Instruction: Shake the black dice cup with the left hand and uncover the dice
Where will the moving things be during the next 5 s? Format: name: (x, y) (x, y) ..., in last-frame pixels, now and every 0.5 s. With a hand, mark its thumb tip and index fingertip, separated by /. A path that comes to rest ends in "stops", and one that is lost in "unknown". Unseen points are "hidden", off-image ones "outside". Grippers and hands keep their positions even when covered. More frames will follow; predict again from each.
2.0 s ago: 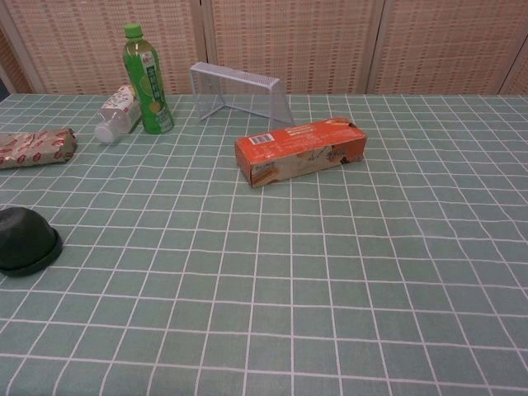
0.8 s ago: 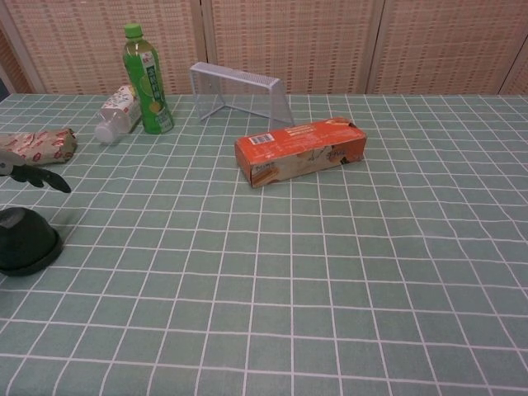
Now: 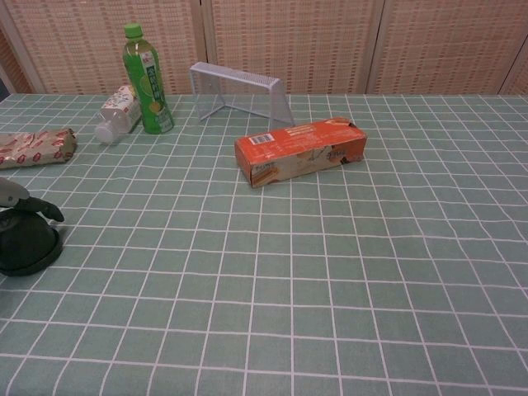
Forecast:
black dice cup: (20, 238) (20, 238) (19, 237) (32, 225) (67, 173) (86, 129) (65, 149) (25, 162) (64, 170) (86, 159) (50, 188)
black round dice tray: (26, 250) (26, 250) (25, 249) (42, 237) (86, 182) (109, 135) (81, 156) (31, 170) (76, 179) (104, 169) (63, 201)
left robot hand: (0, 261)/(63, 220) (0, 264)/(66, 224) (2, 263)/(59, 232) (17, 249)/(70, 218) (59, 191)/(99, 159) (83, 145)/(112, 110) (54, 167)/(94, 132) (9, 182)/(53, 150) (53, 189)/(95, 157) (77, 178)/(121, 144) (36, 208)/(86, 177)

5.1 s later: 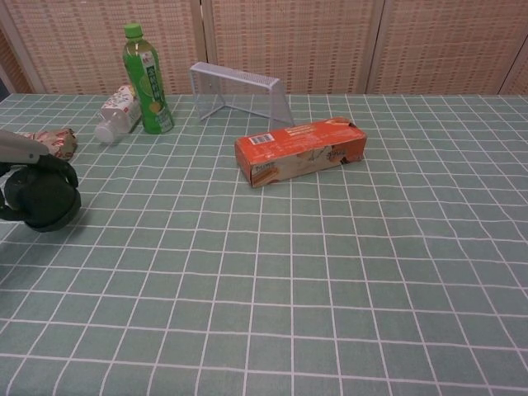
black dice cup: (40, 196) (40, 207) (41, 207) (48, 204) (49, 206) (56, 203) (59, 202) stops
black round dice tray: (51, 210) (50, 219) (50, 218) (56, 215) (56, 216) (64, 214) (66, 214) stops
left robot hand: (25, 216)/(76, 186) (23, 229)/(73, 198) (26, 230)/(84, 186) (32, 226)/(89, 182) (35, 229)/(91, 185) (42, 225)/(98, 181) (45, 224)/(99, 180) (47, 223)/(101, 179) (47, 219)/(101, 174) (45, 212)/(93, 175) (43, 212)/(84, 183)

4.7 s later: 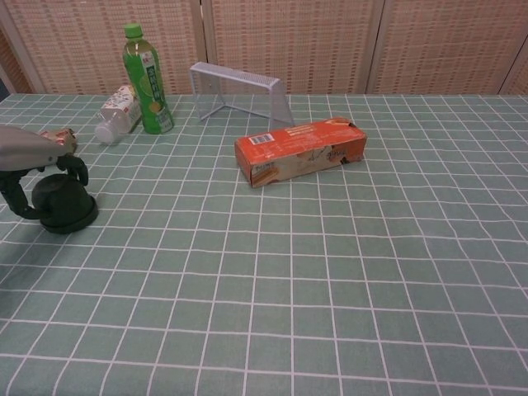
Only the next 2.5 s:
black dice cup: (63, 201) (62, 202) (46, 172) (13, 190) (23, 191) (23, 191)
left robot hand: (43, 214)/(85, 185) (43, 211)/(84, 181) (23, 183)/(67, 153) (0, 200)/(30, 171) (0, 198)/(40, 158) (0, 161)/(11, 113)

